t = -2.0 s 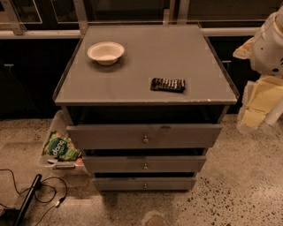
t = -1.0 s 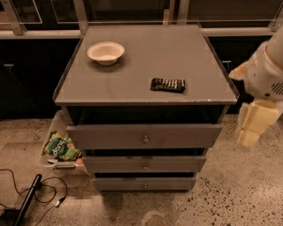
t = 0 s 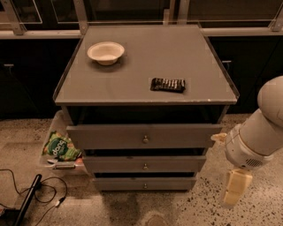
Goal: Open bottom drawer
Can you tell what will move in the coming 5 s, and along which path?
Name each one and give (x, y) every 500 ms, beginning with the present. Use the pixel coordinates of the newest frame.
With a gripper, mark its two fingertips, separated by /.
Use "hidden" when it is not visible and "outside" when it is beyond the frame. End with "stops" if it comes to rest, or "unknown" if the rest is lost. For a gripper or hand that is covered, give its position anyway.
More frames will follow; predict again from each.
robot gripper with yellow fingers: (211, 138)/(227, 205) (200, 158)/(213, 217) (193, 169)/(203, 220) (190, 173)/(198, 220) (189, 175)/(197, 221) (187, 172)/(191, 216) (185, 173)/(187, 215) (184, 174)/(187, 216) (182, 174)/(187, 216) stops

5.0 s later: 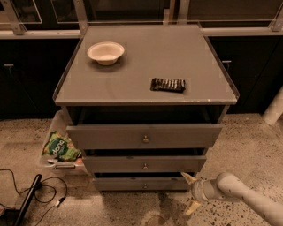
robot gripper with yellow fingers: (181, 173)/(186, 214) (177, 175)/(182, 216) (173, 177)/(178, 216) (172, 175)/(177, 212) (171, 174)/(175, 209) (171, 173)/(173, 207) (170, 173)/(171, 204) (168, 175)/(168, 196) (166, 176)/(165, 188) (166, 178)/(166, 190) (166, 180)/(166, 192)

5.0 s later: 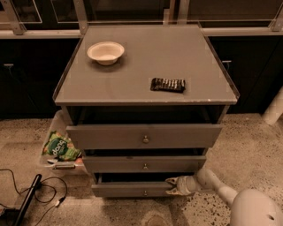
grey drawer with small knob: (144, 185) (144, 187) (144, 189) (144, 189) (144, 189) (144, 190) (144, 190) (144, 191) (144, 193) stops
robot gripper with yellow fingers: (166, 180)/(166, 192) (166, 183)/(167, 195) (168, 186)/(168, 199) (168, 186)/(168, 199) (168, 187)/(168, 200) (168, 187)/(168, 201) (167, 187)/(169, 207) (168, 185)/(172, 212) (169, 191)/(171, 210) (169, 196)/(170, 208) (169, 196)/(170, 209)

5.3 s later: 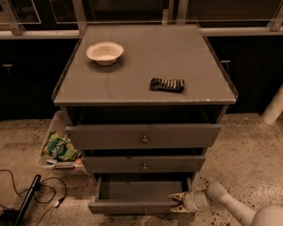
robot gripper with yellow fingers: (169, 196)/(170, 209) (170, 196)/(173, 218) (169, 195)/(172, 217) (174, 202)/(174, 214) (183, 215)/(183, 218) (181, 214)/(182, 219) (178, 204)/(185, 224) (178, 193)/(187, 224) (173, 189)/(182, 224) (173, 193)/(179, 221) (172, 197)/(175, 216)

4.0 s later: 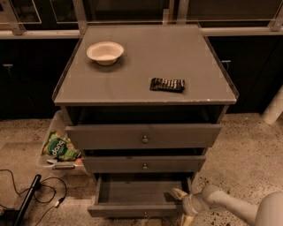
robot gripper with yellow fingers: (173, 189)/(182, 224) (173, 193)/(179, 221) (172, 197)/(175, 216) (172, 200)/(173, 213) (172, 202)/(173, 214) (173, 204)/(174, 217) (173, 206)/(174, 219) (174, 209)/(176, 224) (174, 204)/(180, 224) (177, 197)/(185, 224) (183, 195)/(193, 224)

